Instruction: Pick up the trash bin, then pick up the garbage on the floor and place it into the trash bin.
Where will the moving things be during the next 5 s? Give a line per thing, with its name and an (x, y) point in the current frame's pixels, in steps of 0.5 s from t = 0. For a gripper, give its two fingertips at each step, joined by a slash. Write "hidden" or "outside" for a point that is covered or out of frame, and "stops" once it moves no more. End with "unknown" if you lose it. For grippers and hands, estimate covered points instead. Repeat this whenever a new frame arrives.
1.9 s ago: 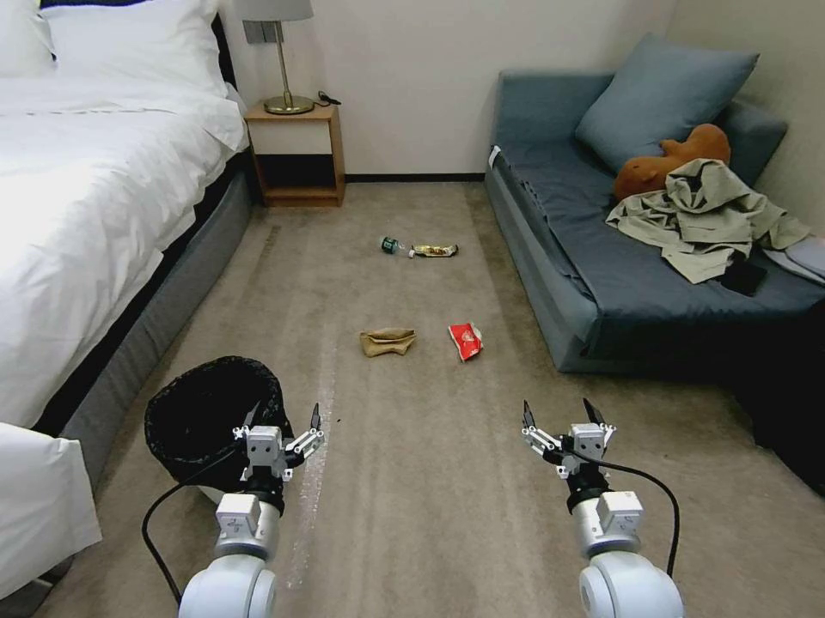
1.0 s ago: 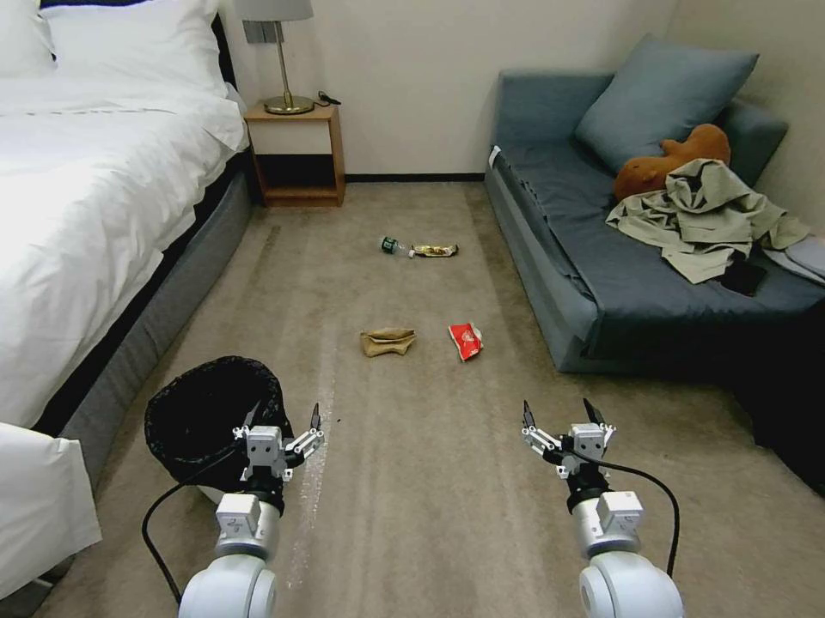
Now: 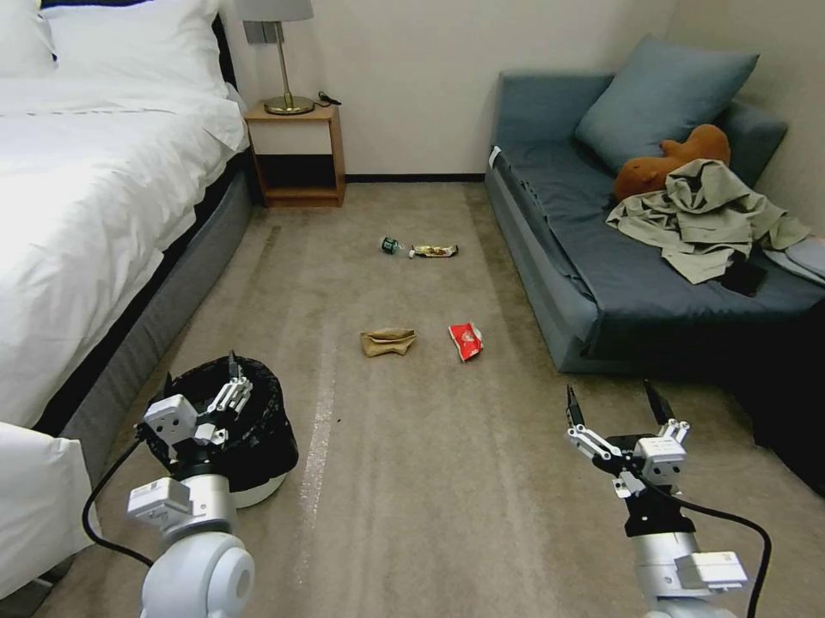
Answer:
trash bin with black liner: (222, 430) (222, 430) (222, 430) (222, 430) (222, 430) (222, 430) (222, 430) (226, 429) (230, 429) (235, 428) (242, 426)
robot's left gripper: (170, 385)/(233, 360) (137, 400)/(198, 371) (106, 405)/(167, 377) (109, 398)/(168, 374) (111, 415)/(169, 391) (124, 432)/(179, 409) (144, 429)/(194, 409) (161, 429)/(184, 420) (173, 432)/(180, 429) (176, 428)/(182, 425) (186, 421)/(189, 420)

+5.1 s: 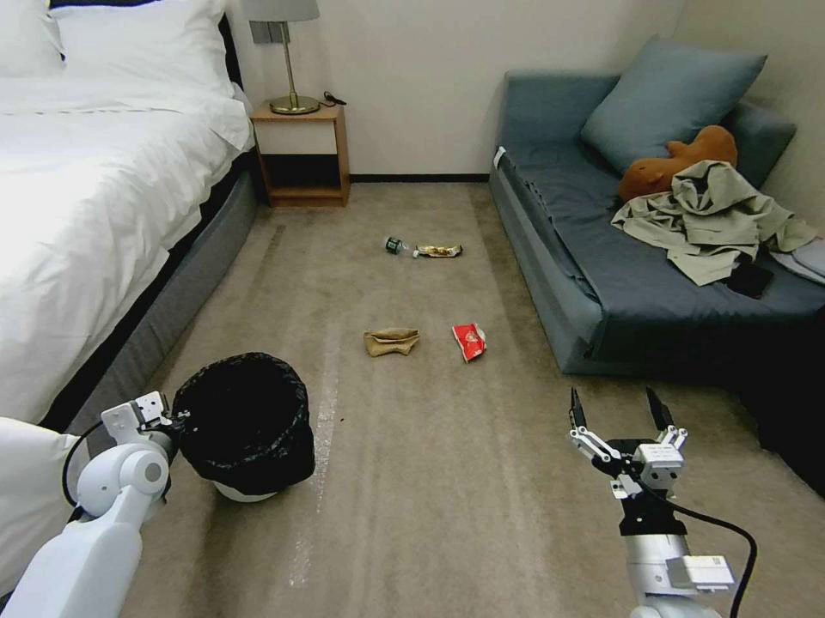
trash bin with black liner: (244, 426) (259, 425) (262, 408) (282, 404) (286, 404) (289, 403) (286, 400) (284, 398) (284, 395) stops
red snack packet: (470, 341) (469, 341) (467, 340) (467, 340) (467, 340) (467, 340) (467, 340) (468, 346) (470, 366) (474, 382) (478, 402)
crumpled brown paper bag: (391, 342) (389, 341) (388, 341) (388, 341) (388, 341) (388, 341) (388, 341) (388, 348) (387, 367) (387, 384) (387, 403)
robot's left gripper: (189, 419)/(191, 418) (205, 409)/(207, 408) (203, 402)/(205, 401) (224, 398)/(225, 397) (226, 401)/(227, 400) (227, 399)/(229, 399) (225, 397)/(226, 397) (222, 393)/(224, 393) (222, 392)/(223, 391) stops
robot's right gripper: (648, 393)/(575, 394) (649, 390)/(576, 392) (650, 389)/(576, 391) (644, 382)/(571, 386) (638, 379)/(566, 385) (619, 387)/(550, 398) (608, 391)/(540, 405) stops

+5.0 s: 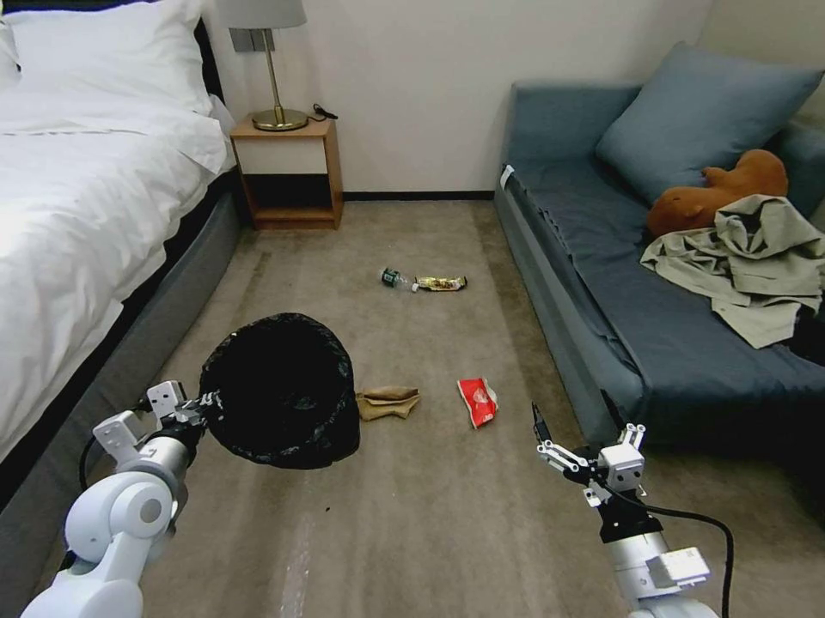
red snack packet: (478, 402) (482, 422) (487, 450) (492, 483) (496, 507) stops
crumpled brown paper bag: (387, 403) (386, 423) (384, 452) (383, 485) (382, 510) stops
robot's right gripper: (603, 395)/(536, 409) (601, 396)/(535, 410) (600, 396)/(534, 410) (596, 397)/(530, 411) (576, 404)/(515, 420) (557, 407)/(509, 416) (529, 432)/(488, 442) (546, 478)/(512, 495) (521, 475)/(491, 494) (525, 481)/(495, 499) (527, 493)/(498, 512)

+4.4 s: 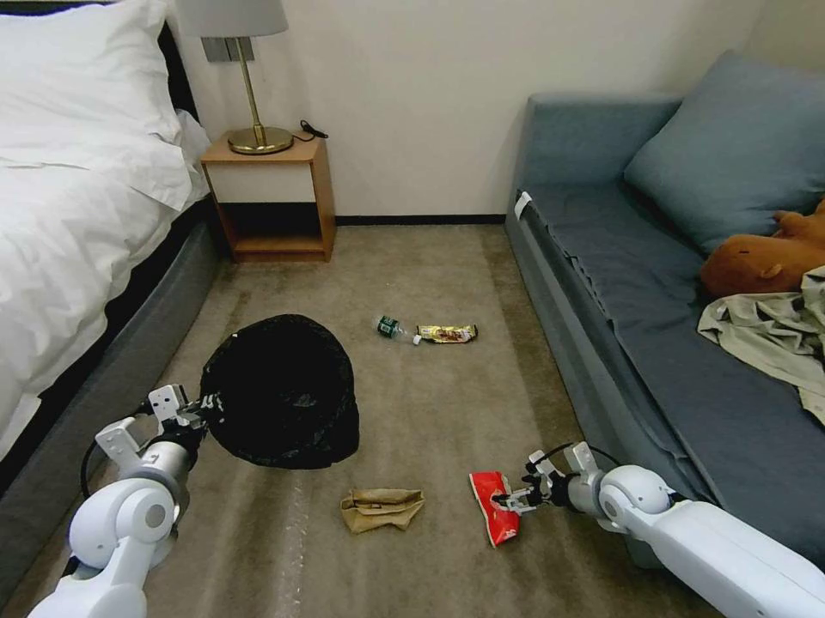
trash bin with black liner: (280, 391) (280, 392) (280, 392) (286, 396) (296, 401) (306, 406) (324, 416) (356, 424) (378, 429) (378, 423) (369, 419)
red snack packet: (496, 507) (496, 507) (496, 507) (502, 482) (512, 441) (521, 400) (508, 319) (440, 299) (366, 336) (359, 380) (350, 406)
robot's left gripper: (219, 388)/(220, 387) (216, 389)/(217, 388) (220, 388)/(221, 388) (221, 389)/(222, 388) (227, 390)/(229, 389) (247, 399)/(248, 399) (269, 410)/(271, 410) (303, 415)/(304, 414) (322, 418)/(323, 417) (322, 413)/(323, 412) (313, 408)/(314, 407)
robot's right gripper: (526, 480)/(496, 499) (528, 489)/(499, 507) (519, 496)/(491, 514) (516, 506)/(504, 514) (513, 492)/(513, 493) (530, 410)/(530, 410) (508, 316)/(508, 317) (439, 307)/(439, 307) (375, 345)/(375, 346) (370, 388)/(370, 388) (367, 397)/(358, 412)

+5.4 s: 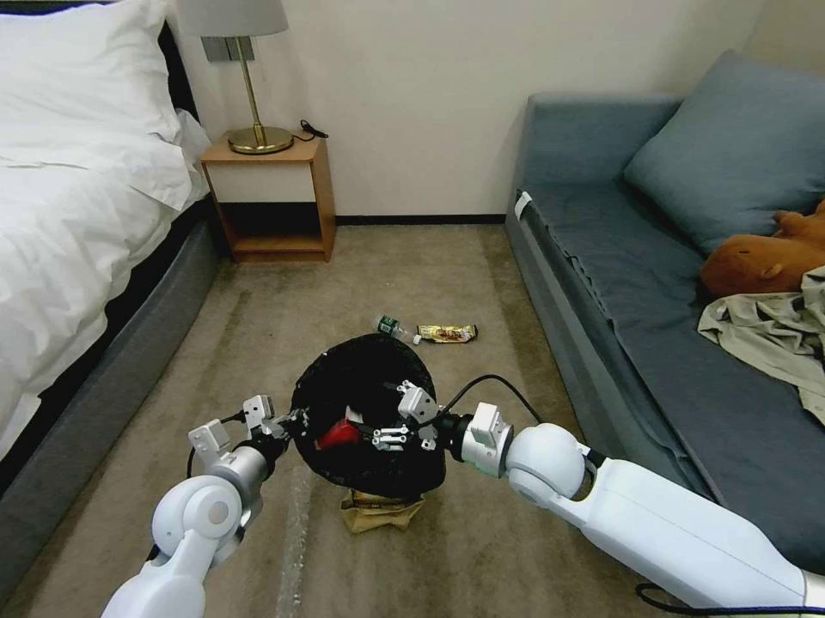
trash bin with black liner: (367, 416) (357, 403) (333, 397) (311, 394) (297, 390) (283, 387) (274, 384) (268, 384) (263, 383) stops
red snack packet: (343, 430) (375, 424) (352, 416) (330, 415) (317, 411) (304, 407) (295, 405) (290, 405) (286, 405) stops
robot's left gripper: (311, 405)/(312, 405) (296, 396)/(297, 395) (274, 393)/(275, 393) (253, 391)/(254, 390) (237, 388)/(239, 387) (224, 388)/(226, 387) (213, 386)/(215, 386) (209, 386)/(210, 385) (203, 387)/(204, 386) stops
robot's right gripper: (375, 386)/(354, 424) (395, 356)/(363, 406) (446, 316)/(408, 356) (466, 357)/(431, 395) (435, 427)/(416, 476) (411, 452)/(405, 502) (408, 457)/(404, 504) (402, 458)/(403, 503) (404, 476)/(407, 520) (401, 483)/(402, 524) (403, 494)/(403, 510)

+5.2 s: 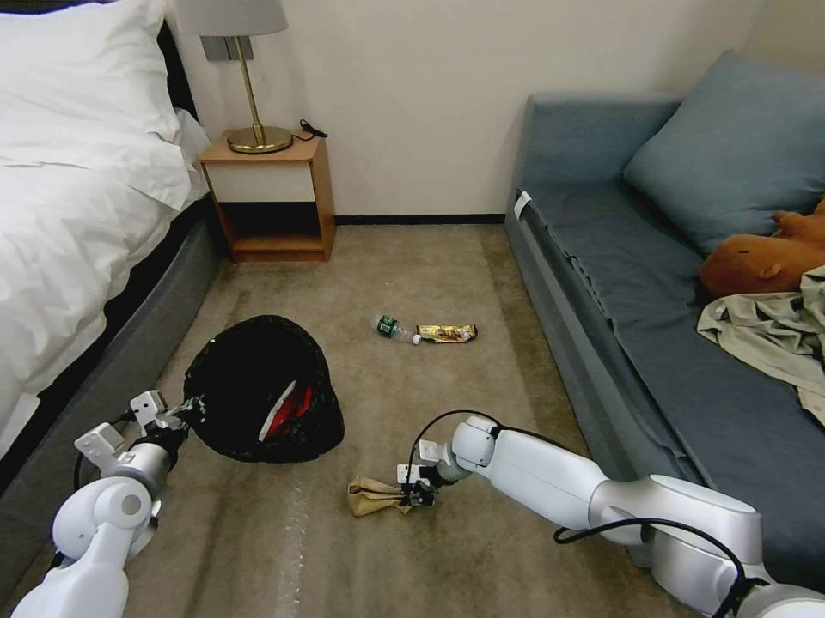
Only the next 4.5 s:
trash bin with black liner: (263, 389) (272, 395) (280, 401) (289, 405) (299, 410) (306, 414) (308, 417) (307, 418) (303, 419) (300, 421)
red snack packet: (285, 411) (292, 417) (300, 424) (309, 428) (318, 432) (324, 436) (324, 439) (323, 439) (318, 443) (313, 446)
crumpled brown paper bag: (383, 497) (410, 431) (437, 365) (392, 336) (300, 331) (236, 349) (235, 384) (262, 395) (284, 413) (305, 432)
robot's left gripper: (205, 392)/(206, 391) (212, 392)/(213, 392) (219, 394)/(220, 394) (238, 408)/(239, 408) (244, 411)/(245, 411) (250, 415)/(251, 414) (250, 418)/(252, 417) (250, 420)/(251, 420) (249, 420)/(250, 420) (243, 418)/(244, 417)
robot's right gripper: (404, 496)/(404, 503) (427, 462)/(427, 462) (472, 384)/(472, 384) (438, 298)/(438, 298) (318, 301)/(317, 301) (266, 386)/(266, 387) (267, 414)/(267, 414) (293, 409)/(292, 412) (316, 394)/(305, 419) (331, 340)/(306, 390)

